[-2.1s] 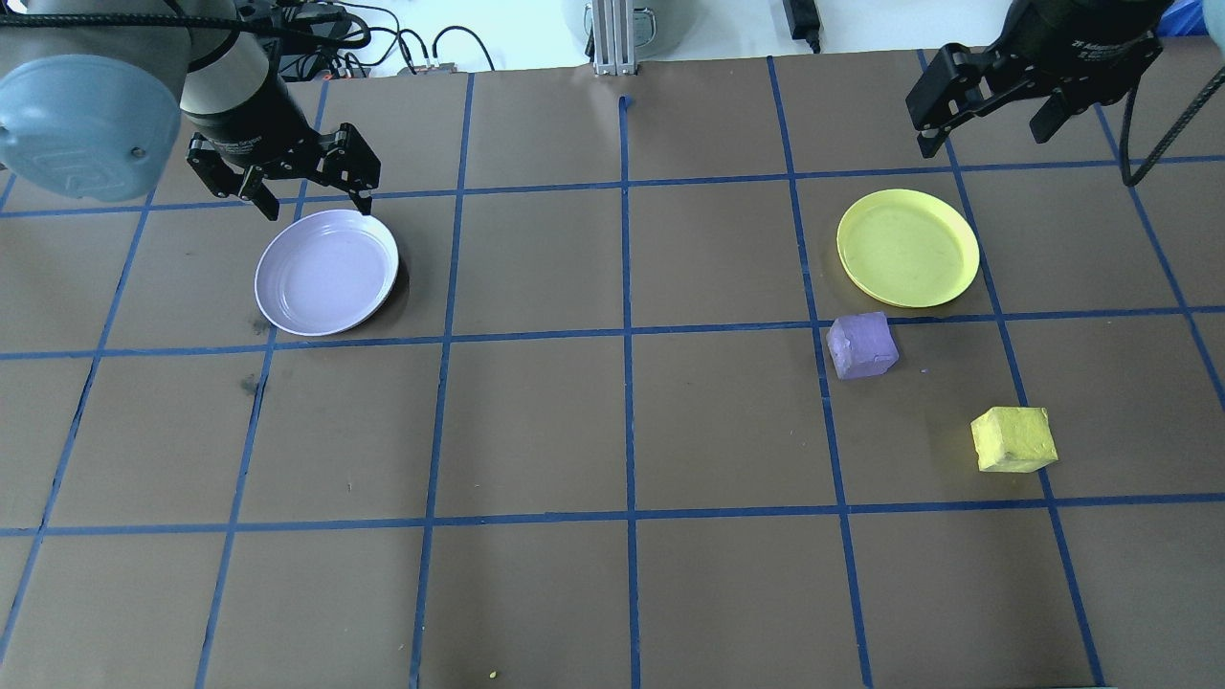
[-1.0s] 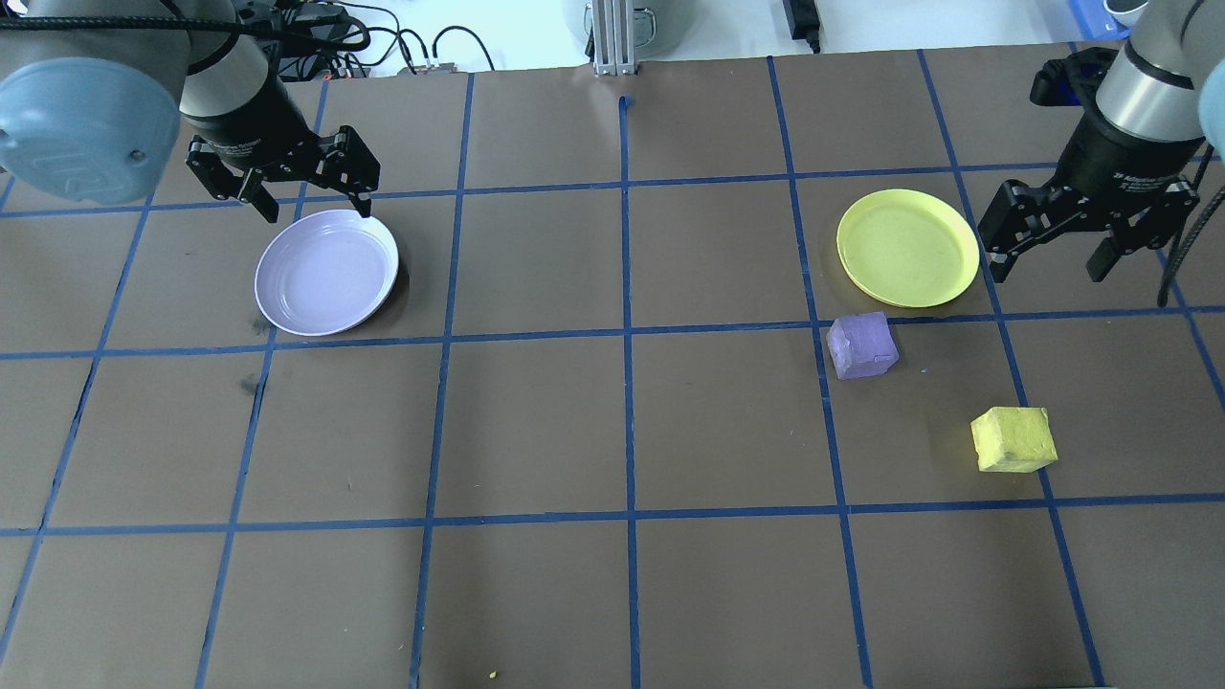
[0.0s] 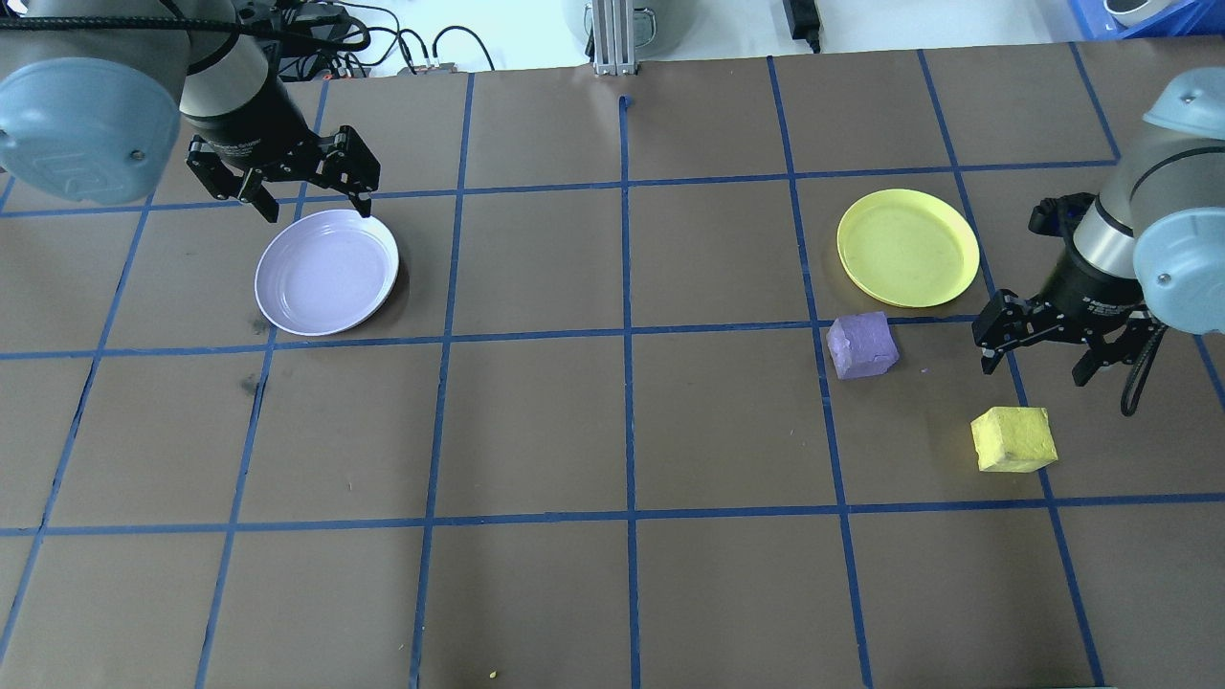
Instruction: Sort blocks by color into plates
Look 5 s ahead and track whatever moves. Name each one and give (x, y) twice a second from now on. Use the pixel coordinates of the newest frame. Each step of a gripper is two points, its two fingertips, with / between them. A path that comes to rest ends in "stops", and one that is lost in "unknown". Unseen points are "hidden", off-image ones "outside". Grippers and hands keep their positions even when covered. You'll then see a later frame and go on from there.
yellow block: (1014, 438) (1014, 438) (1015, 435) (1033, 375) (1037, 289) (947, 234) (909, 230) (906, 238) (901, 241) hidden hidden
robot's right gripper: (991, 374)/(1078, 385) (982, 421)/(1064, 431) (1012, 455)/(1015, 456) (1028, 408)/(1028, 408) (1004, 236)/(1004, 236) (918, 210)/(920, 210) (877, 239)/(944, 233) (885, 228)/(955, 219) (828, 252)/(903, 241) (817, 312)/(888, 295) (837, 331)/(908, 309)

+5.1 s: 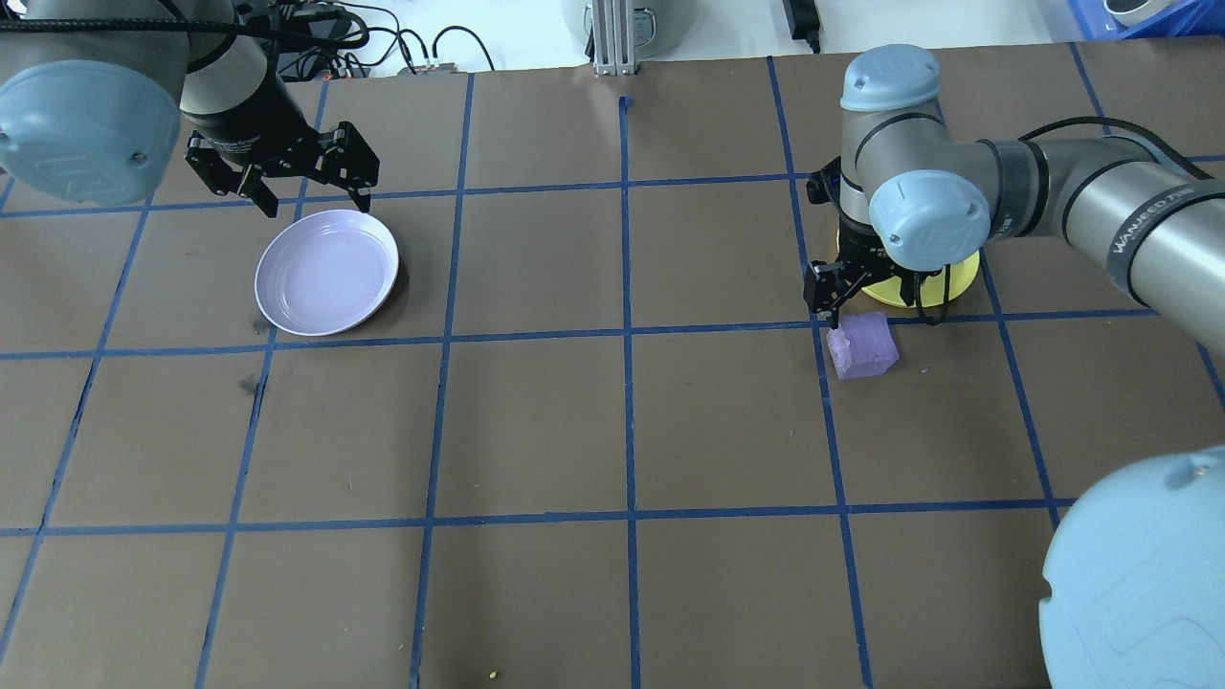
purple block: (861, 344) (861, 344) (862, 344) (852, 326) (801, 294) (699, 318) (592, 358) (529, 389) stops
robot's left gripper: (276, 209)/(363, 205) (276, 209)/(363, 205) (274, 207)/(362, 203) (275, 208)/(362, 204) (276, 208)/(363, 204) (278, 208)/(365, 204) (277, 208)/(363, 204) (278, 211)/(364, 207) (283, 216)/(369, 212) (324, 237)/(408, 231) (421, 316)/(500, 309)
robot's right gripper: (838, 336)/(908, 314) (832, 351)/(902, 333) (866, 358)/(866, 358) (850, 322)/(850, 322) (785, 302)/(785, 302) (632, 345)/(632, 345) (533, 398)/(551, 402) (484, 394)/(558, 401) (503, 361)/(578, 372) (633, 294)/(720, 286) (787, 273)/(894, 254)

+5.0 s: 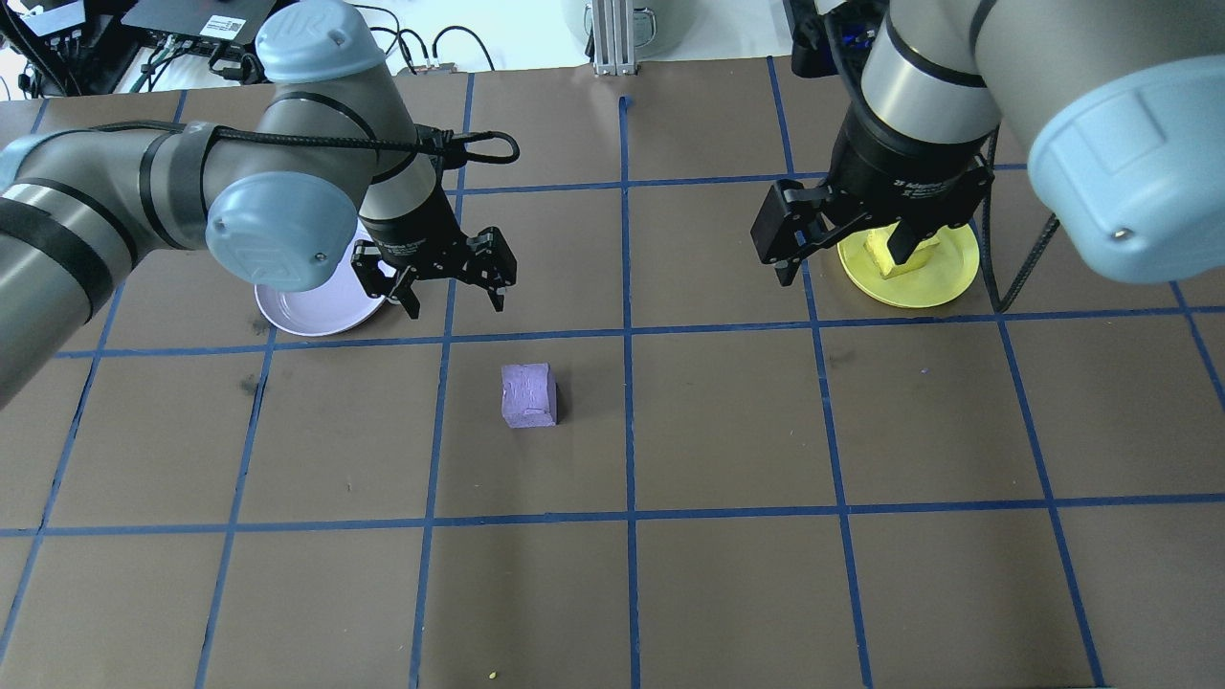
purple block: (530, 394) (530, 394) (530, 394) (531, 394) (515, 380) (450, 338) (315, 256) (286, 245) (307, 248) (320, 247) (322, 247)
robot's left gripper: (419, 313)/(498, 307) (463, 365)/(538, 359) (485, 394)/(559, 391) (532, 399)/(532, 399) (532, 391)/(532, 391) (455, 336)/(455, 336) (301, 245)/(301, 245) (287, 242)/(287, 242) (271, 231)/(333, 241) (260, 216)/(326, 225) (233, 165)/(321, 165)
robot's right gripper: (786, 275)/(892, 256) (785, 230)/(886, 212) stops

